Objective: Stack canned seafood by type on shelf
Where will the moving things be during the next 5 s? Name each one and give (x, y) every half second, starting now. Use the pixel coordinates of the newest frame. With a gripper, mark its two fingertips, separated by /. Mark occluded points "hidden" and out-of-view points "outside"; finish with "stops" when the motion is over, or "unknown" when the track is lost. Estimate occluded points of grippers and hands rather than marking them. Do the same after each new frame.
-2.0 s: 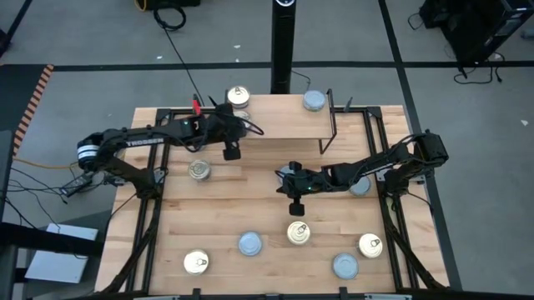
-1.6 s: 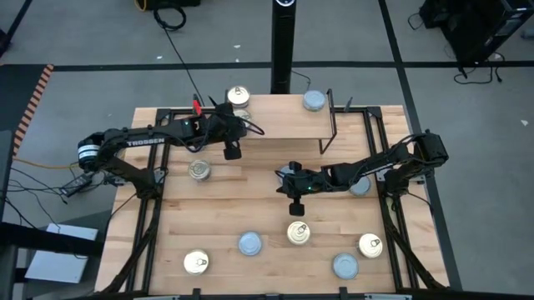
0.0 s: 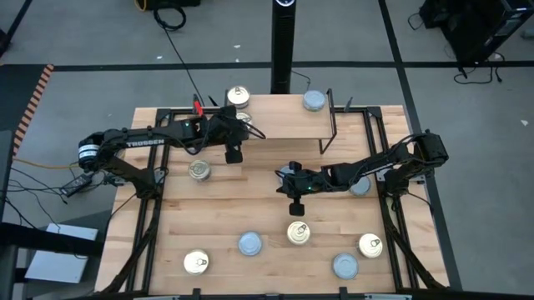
robot's left gripper: (246, 132)/(247, 133) (247, 132)/(247, 132) (242, 130)/(242, 130) (249, 138)/(249, 138) (260, 158)/(260, 158) (258, 167)/(258, 168) (257, 172)/(257, 172) stops
robot's right gripper: (277, 192)/(277, 191) (277, 192)/(277, 191) (277, 192)/(277, 192) (277, 192)/(277, 192) (277, 193)/(277, 193) (276, 193)/(276, 192) (272, 190)/(272, 190) (272, 190)/(272, 190) (271, 190)/(272, 190) (269, 189)/(269, 188) (289, 189)/(290, 186)

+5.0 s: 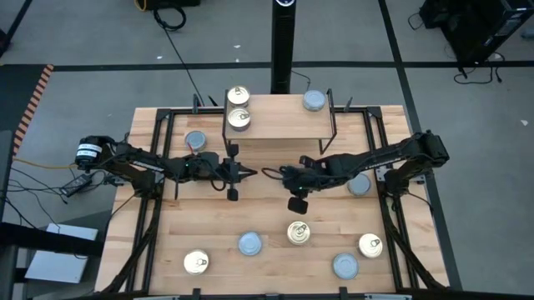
light blue can: (288, 176) (288, 176) (288, 176) (289, 178) (288, 181) (287, 185) (285, 188) (284, 190) (282, 191) (280, 190) (277, 187)
robot's right gripper: (289, 189)/(290, 186) (287, 185)/(291, 176) (281, 184)/(290, 170) (281, 188)/(289, 173) (286, 174)/(297, 163) (292, 173)/(299, 167) (288, 181)/(292, 176) (284, 182)/(287, 176) (285, 183)/(285, 182) (284, 180)/(285, 180) (280, 178)/(280, 177)

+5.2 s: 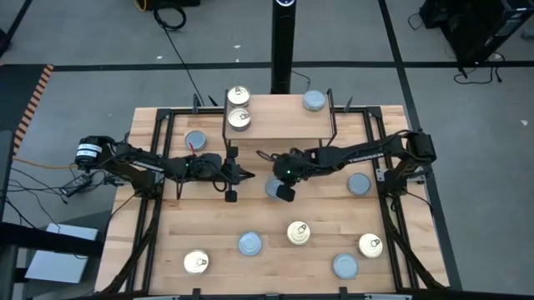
light blue can: (276, 187) (278, 183) hidden hidden hidden hidden (314, 122) (315, 122) stops
robot's right gripper: (278, 179)/(278, 179) (279, 178)/(279, 178) (284, 154)/(284, 154) (310, 115)/(310, 115) (316, 110)/(316, 109) (318, 113)/(318, 112) (310, 119)/(313, 115) (303, 128)/(304, 128) (307, 127)/(307, 126) (315, 124)/(315, 124) (313, 123)/(314, 123)

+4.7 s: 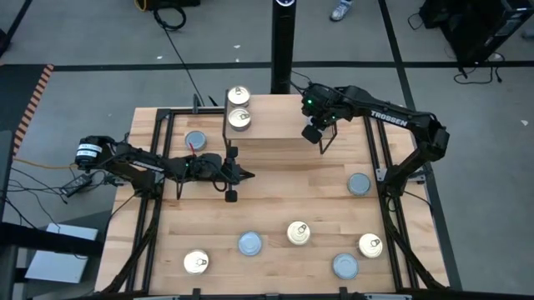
robot's right gripper: (315, 124)/(315, 123) (315, 122)/(315, 121) (315, 125)/(315, 125) (307, 135)/(307, 134) (286, 161)/(286, 161) (282, 183)/(282, 183) (282, 185)/(283, 181) (292, 210)/(294, 202) (296, 225)/(297, 217) (298, 225)/(299, 218) (301, 223)/(301, 220)

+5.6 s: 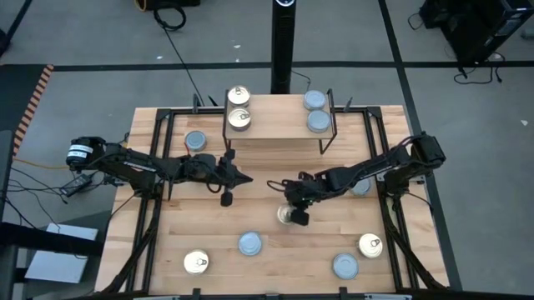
gold-lidded can with blue label: (288, 214) (283, 206) (278, 197) (272, 191) (272, 192) (270, 187) (260, 166) (262, 132) (268, 119) (274, 120) (278, 120)
robot's left gripper: (252, 180)/(252, 180) (257, 181)/(258, 186) (264, 181)/(265, 191) (264, 181)/(265, 192) (264, 180)/(265, 192) (255, 162)/(255, 176) (234, 156)/(237, 169) (233, 156)/(235, 170) (233, 157)/(235, 171) stops
robot's right gripper: (289, 203)/(289, 202) (281, 193)/(281, 192) (280, 188)/(280, 187) (276, 186)/(276, 186) (276, 187)/(276, 187) (275, 181)/(275, 180) (264, 160)/(264, 160) (258, 104)/(259, 104) (268, 99)/(269, 97) (269, 121)/(276, 107) (278, 122)/(285, 107)

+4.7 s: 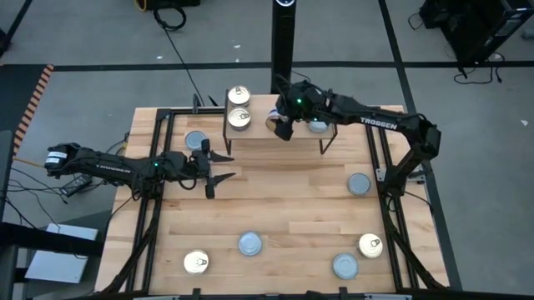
gold-lidded can with blue label: (276, 121) (279, 120) (277, 120) (260, 146) (251, 167) stops
robot's right gripper: (271, 120)/(279, 104) (279, 122)/(284, 110) (279, 120)/(284, 112) (265, 98)/(267, 96) (265, 134)/(266, 131) (267, 157)/(269, 151) (267, 165)/(268, 160) (265, 168)/(266, 162) (264, 169)/(265, 164) (262, 170)/(263, 164) (258, 168)/(258, 163)

